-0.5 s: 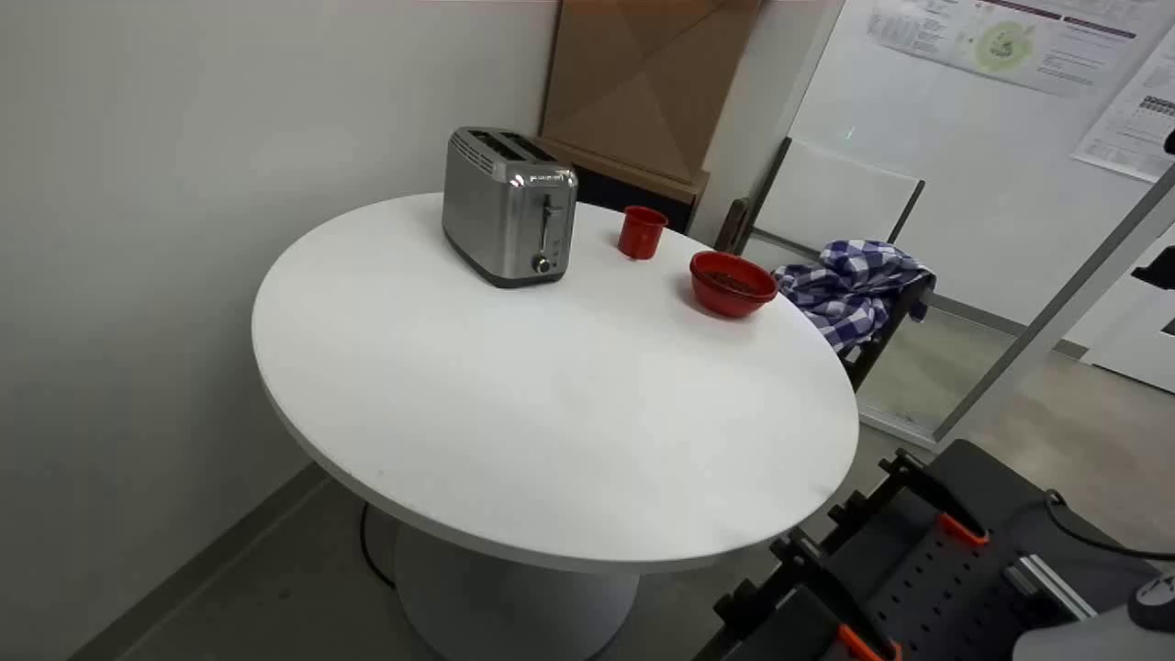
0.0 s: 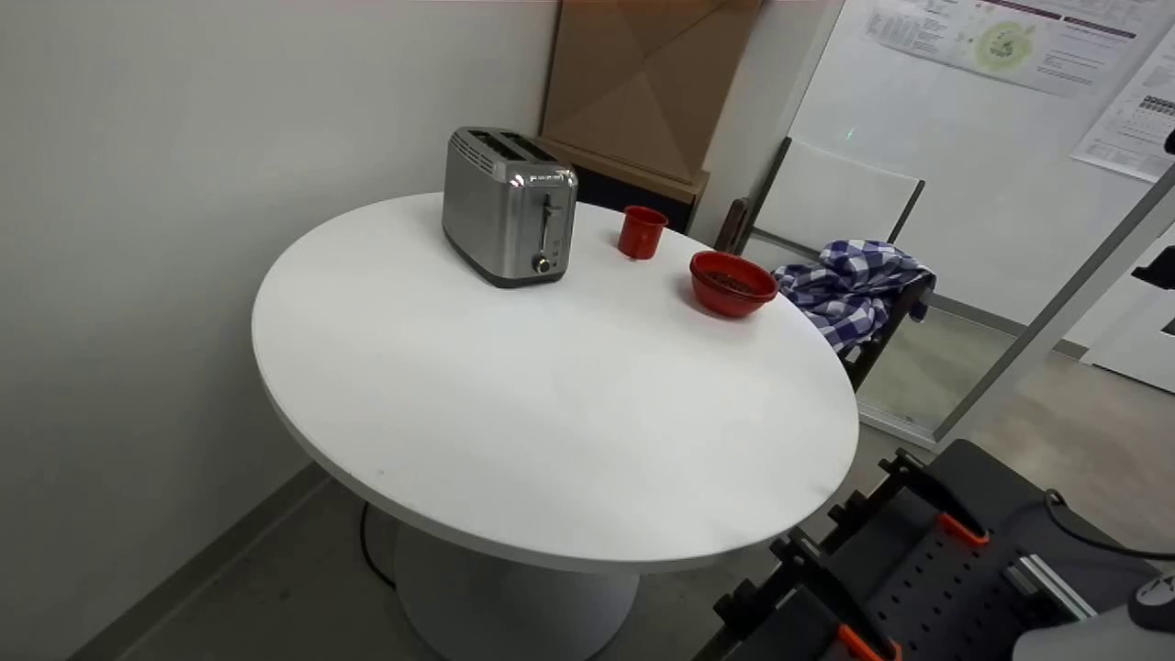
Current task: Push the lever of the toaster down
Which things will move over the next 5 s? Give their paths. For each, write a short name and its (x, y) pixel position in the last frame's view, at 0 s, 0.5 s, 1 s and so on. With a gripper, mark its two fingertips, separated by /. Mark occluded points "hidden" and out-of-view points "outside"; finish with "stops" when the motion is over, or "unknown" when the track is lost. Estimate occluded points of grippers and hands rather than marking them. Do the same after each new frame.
toaster lever: (551, 207) (551, 207) (551, 207) (551, 207) (551, 207) (551, 207) (551, 207) (551, 207) (549, 218) (547, 234) (546, 246)
gripper: outside outside (757, 39)/(688, 53) (689, 83)/(656, 92) (616, 114)/(616, 114) (575, 145)/(575, 145) (570, 168)/(569, 169) (558, 186)/(558, 187) (551, 205)/(551, 205) (549, 224)/(549, 224) (551, 244)/(550, 244)

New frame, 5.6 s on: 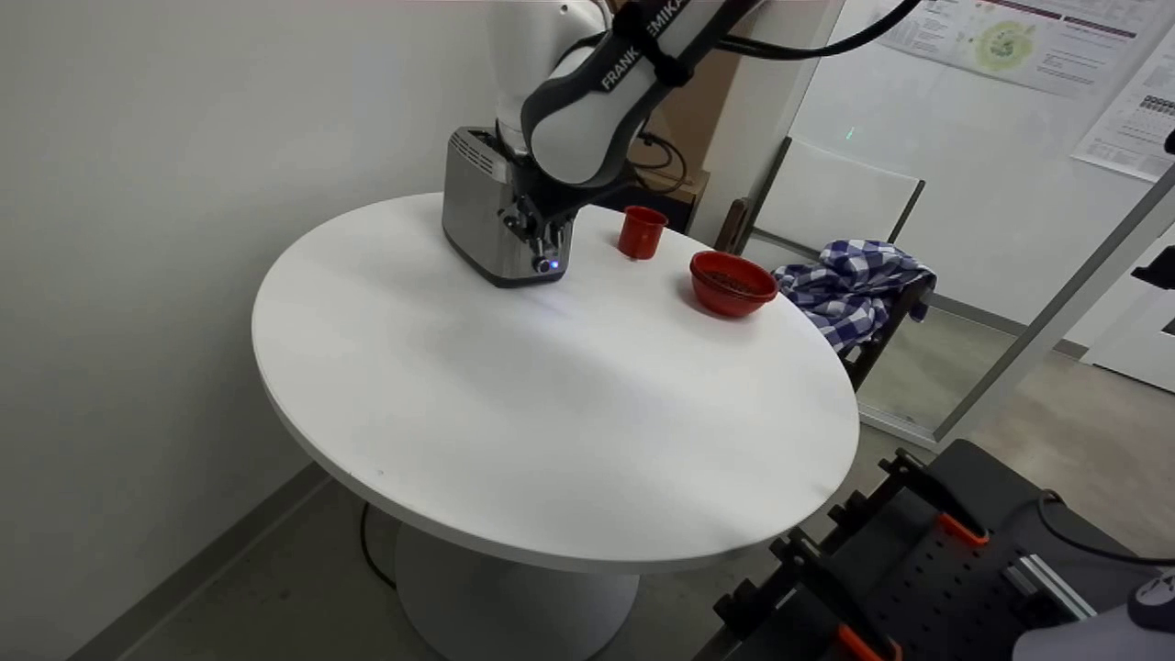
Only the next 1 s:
gripper: (556, 242)/(540, 249) (581, 183)/(530, 193) (664, 143)/(597, 161)

